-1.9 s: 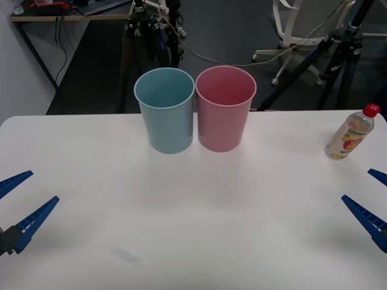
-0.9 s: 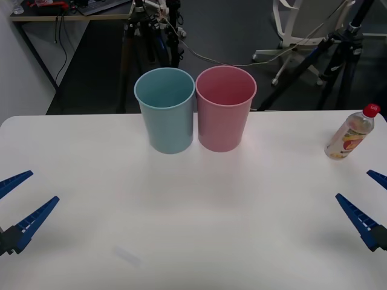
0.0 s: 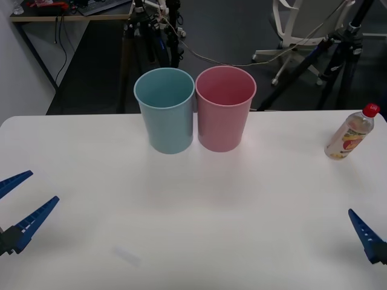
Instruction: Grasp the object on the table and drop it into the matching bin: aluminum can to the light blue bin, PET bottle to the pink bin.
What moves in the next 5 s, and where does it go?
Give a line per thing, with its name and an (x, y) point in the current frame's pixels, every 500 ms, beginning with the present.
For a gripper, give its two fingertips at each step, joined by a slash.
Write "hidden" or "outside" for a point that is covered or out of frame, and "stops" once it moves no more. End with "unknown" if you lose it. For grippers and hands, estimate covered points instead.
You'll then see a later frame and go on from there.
PET bottle with red cap: (351, 134) (351, 134) (351, 134) (351, 134) (351, 134) (351, 134) (351, 134) (351, 134) (351, 134) (353, 133) (359, 138)
robot's right gripper: (354, 212)/outside (355, 199)/outside (359, 181)/outside (356, 162)/outside (349, 153)/(382, 155) (343, 142)/(375, 144) (337, 135)/(369, 138) (332, 129)/(364, 132) (332, 127)/(363, 130) (346, 128)/(354, 128) (351, 132)/(358, 132)

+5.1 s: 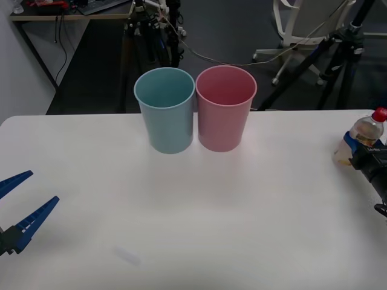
PET bottle with red cap: (360, 139) (372, 156) (382, 165) (381, 154) (369, 122) (353, 75) (326, 42) (288, 27) (257, 22) (236, 27) (232, 30)
robot's right gripper: (353, 133)/(360, 134) (365, 150)/(372, 150) (377, 162)/(385, 162) (381, 150)/outside (366, 115)/(374, 113) (346, 68)/(353, 67) (311, 33)/(318, 32) (275, 14)/(282, 13) (247, 17)/(254, 17) (225, 25)/(232, 23) (221, 28)/(228, 26)

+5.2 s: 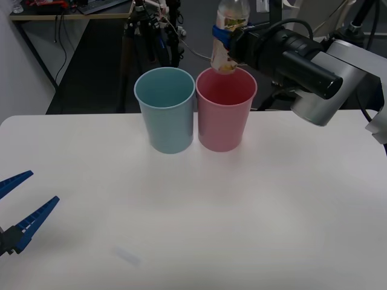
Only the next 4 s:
PET bottle with red cap: (230, 31) (225, 59) (219, 87) (216, 105) stops
robot's right gripper: (217, 29)/(232, 26) (206, 31)/(241, 23) (206, 30)/(241, 22) (222, 31)/(258, 21) (245, 47)/(280, 36) (276, 88)/(305, 76) (307, 120)/(333, 108) (312, 154)/(339, 138) (311, 166)/(338, 149)

